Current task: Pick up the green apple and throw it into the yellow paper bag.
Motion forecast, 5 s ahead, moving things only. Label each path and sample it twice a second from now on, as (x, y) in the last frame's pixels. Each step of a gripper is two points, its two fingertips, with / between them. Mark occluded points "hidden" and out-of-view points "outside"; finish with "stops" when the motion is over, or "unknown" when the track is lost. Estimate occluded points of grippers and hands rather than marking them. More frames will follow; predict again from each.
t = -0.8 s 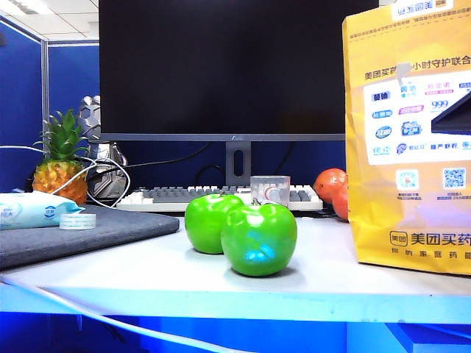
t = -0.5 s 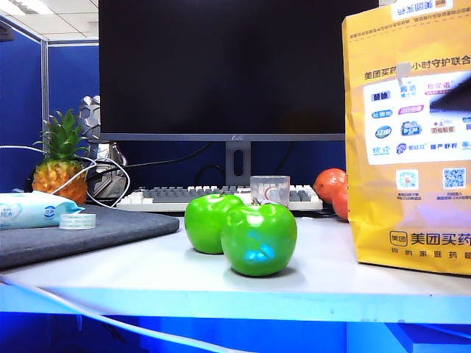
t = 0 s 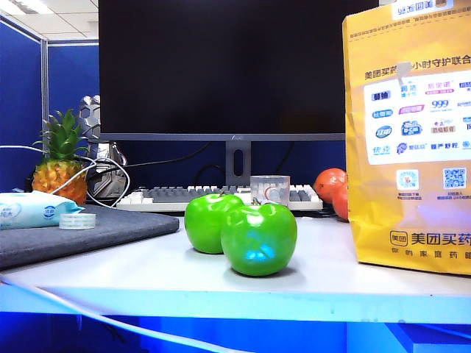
green apple: (259, 240) (259, 240) (259, 240) (259, 240) (249, 241) (237, 192) (265, 104) (330, 0) hidden hidden hidden
left gripper: outside (156, 9)/(124, 55) (146, 32)/(114, 74) (138, 56)/(105, 95) (154, 62)/(119, 101) (156, 72)/(118, 106) (162, 63)/(126, 98) (175, 35)/(146, 76) outside outside outside
right gripper: outside (387, 40)/(436, 83) (317, 98)/(365, 129) (240, 172)/(289, 186) (227, 215)/(277, 215) (223, 173)/(268, 180) (223, 140)/(265, 152) outside outside outside outside

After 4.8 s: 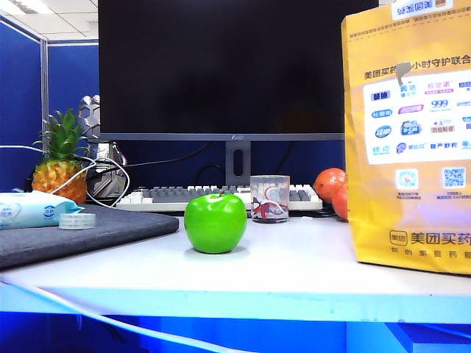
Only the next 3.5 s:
right gripper: outside outside outside (408, 13)/(457, 60) (408, 31)/(456, 80) (414, 44)/(463, 92) (420, 41)/(467, 91) (420, 41)/(468, 91)

